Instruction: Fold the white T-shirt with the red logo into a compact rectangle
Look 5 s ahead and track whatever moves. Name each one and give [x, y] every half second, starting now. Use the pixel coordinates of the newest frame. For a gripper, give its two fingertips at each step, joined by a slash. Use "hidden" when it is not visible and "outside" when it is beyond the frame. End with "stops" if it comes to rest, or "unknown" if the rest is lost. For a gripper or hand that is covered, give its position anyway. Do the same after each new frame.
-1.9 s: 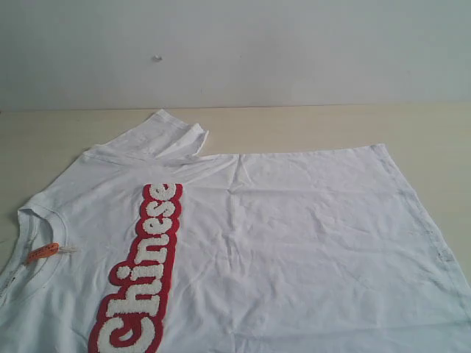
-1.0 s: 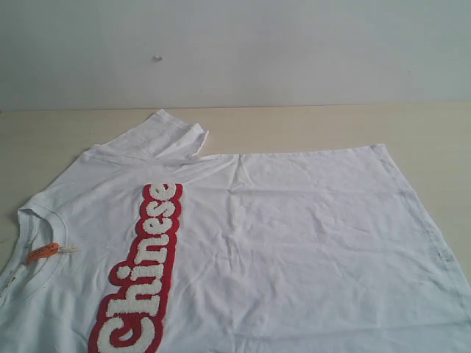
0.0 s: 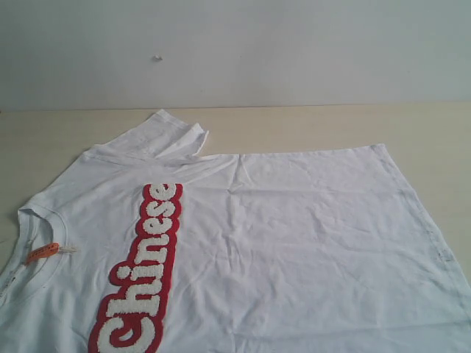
robot's left gripper: outside outside outside outside outside outside [36, 188]/[35, 196] [48, 228]/[26, 321] [40, 210]/[1, 300] [39, 209]/[6, 271] [57, 220]/[27, 280]
robot's right gripper: outside outside outside outside outside outside [415, 161]/[414, 157] [449, 290]/[404, 194] [422, 286]/[382, 196] [417, 273]/[381, 205] [419, 279]/[393, 215]

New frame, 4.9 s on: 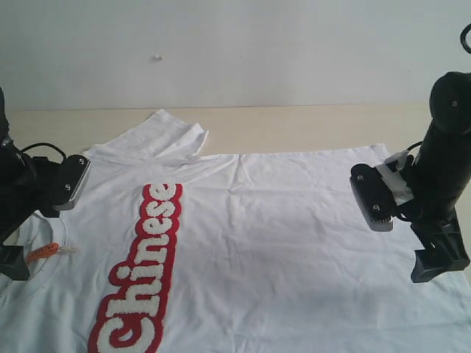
white T-shirt with red logo: [233, 256] [233, 256] [233, 256] [233, 256] [233, 256] [233, 256] [232, 256] [230, 256] [205, 224] [201, 188] [195, 167]
robot's left gripper: [55, 219]/[25, 279] [62, 229]/[36, 288] [48, 222]/[34, 279] [43, 221]/[19, 279] [46, 229]/[22, 286] [57, 231]/[33, 288] [56, 241]/[43, 275] [51, 247]/[50, 249] [10, 160]/[9, 163] outside outside
robot's right gripper: [416, 281]/[386, 217] [409, 275]/[390, 212] [408, 275]/[389, 212] [407, 284]/[387, 223] [409, 288]/[388, 227] [411, 295]/[390, 234] [401, 285]/[391, 238] [398, 256]/[398, 254] [416, 143]/[416, 141] [470, 77]/[470, 74] outside

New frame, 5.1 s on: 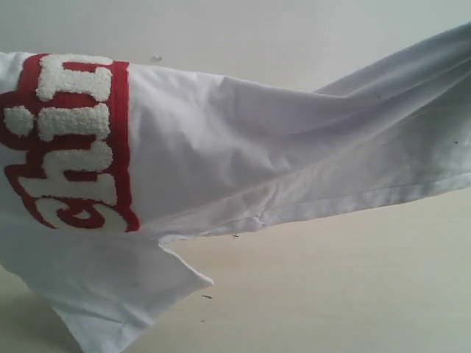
white T-shirt with red logo: [193, 168] [200, 244] [209, 287] [214, 281] [213, 265] [209, 263] stops
robot's left gripper: outside outside outside outside [34, 196]/[36, 198] [30, 175]/[46, 191] outside/[14, 139] outside outside/[13, 199] outside outside/[16, 340]
robot's right gripper: outside outside outside [439, 214]/[439, 211] [387, 216]/[388, 210] [382, 214]/[389, 180] [396, 204]/[408, 167] [369, 180]/[385, 160] [382, 180]/[382, 180] [342, 193]/[342, 192] [341, 194]/[341, 194]

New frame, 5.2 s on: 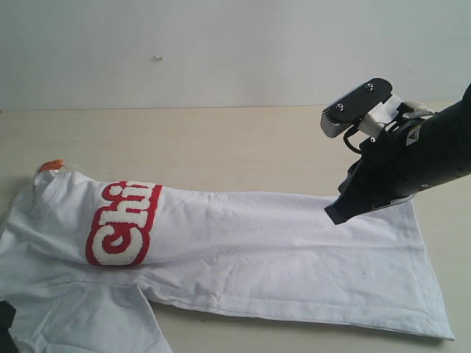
white T-shirt with red logo: [206, 262] [209, 262] [228, 259] [232, 254] stops
robot's left gripper: outside outside [84, 320]/[86, 318] [72, 250]/[89, 227] [74, 256]/[100, 219] [90, 267]/[90, 267] [124, 259]/[124, 258] [126, 204]/[128, 203] [58, 195]/[83, 182] outside/[17, 228] outside/[13, 253]
robot's right gripper: [341, 194]/[341, 194] [341, 194]/[342, 194] [338, 208]/[338, 207] [338, 209]/[338, 209] [338, 208]/[338, 208] [338, 209]/[338, 209] [338, 209]/[338, 209] [337, 209]/[338, 209] [339, 215]/[339, 214] stops

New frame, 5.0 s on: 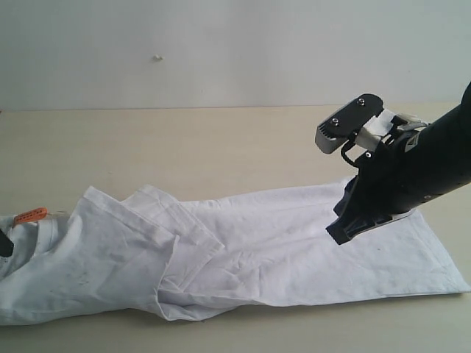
white T-shirt with red logo: [229, 252] [213, 242] [197, 231] [204, 221] [257, 231] [274, 249] [274, 249] [257, 243] [236, 235] [227, 231] [227, 231]
robot's left gripper: outside/[13, 253] [20, 284]/[56, 254] [23, 256]/[27, 254] [99, 127]/[101, 122] [255, 155]/[259, 151] [296, 178]/[341, 146] [223, 242]/[231, 243] [197, 286]/[220, 291] [154, 280]/[179, 290] [136, 275]/[161, 281] [125, 248]/[149, 254]
robot's right gripper: [336, 215]/[337, 215] [336, 216]/[337, 215] [336, 216]/[337, 215] [334, 211]/[335, 211] [375, 169]/[375, 169] [379, 169]/[379, 169] [352, 226]/[352, 225] [333, 242]/[334, 242] [315, 217]/[315, 216] [311, 215]/[311, 215] [307, 190]/[307, 189]

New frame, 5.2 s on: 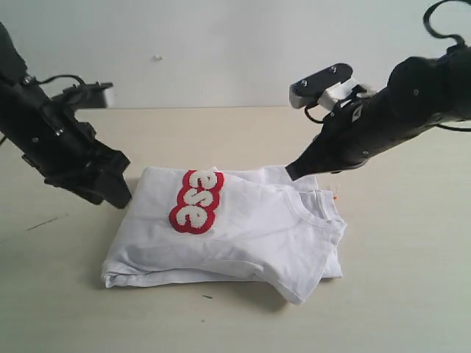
robot's left gripper: [104, 198]/[129, 203] outside outside outside outside outside outside outside stops
robot's right gripper: [313, 159]/[313, 159] [398, 84]/[399, 84] outside outside outside outside outside outside outside outside outside

